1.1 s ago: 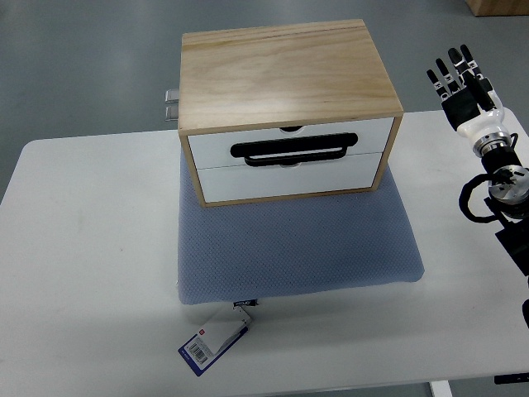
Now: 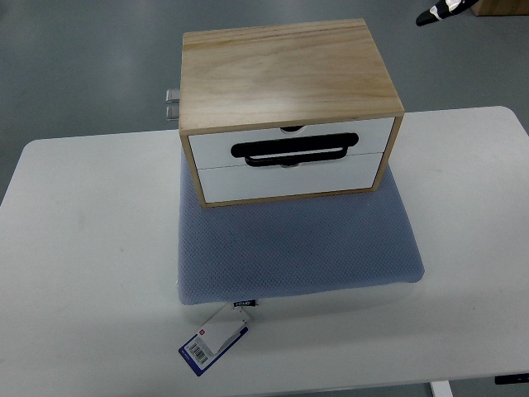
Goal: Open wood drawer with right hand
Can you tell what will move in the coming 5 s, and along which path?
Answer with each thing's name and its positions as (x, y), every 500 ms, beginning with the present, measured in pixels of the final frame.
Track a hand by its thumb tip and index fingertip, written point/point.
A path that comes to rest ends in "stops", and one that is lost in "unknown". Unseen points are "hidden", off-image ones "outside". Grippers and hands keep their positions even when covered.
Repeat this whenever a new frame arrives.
white-fronted wooden drawer with black handle: (292, 142) (292, 142) (292, 142) (293, 147) (295, 159) (297, 170) (298, 175) stops
black and white robot hand: (418, 22)/(413, 0) (371, 84)/(358, 51) (324, 147)/(303, 103) (305, 195)/(275, 146) (328, 220)/(287, 177) (351, 246)/(299, 208) (343, 152)/(286, 103) (360, 60)/(316, 14) (429, 20)/(424, 4) (450, 26)/(461, 22) (441, 51)/(453, 45)

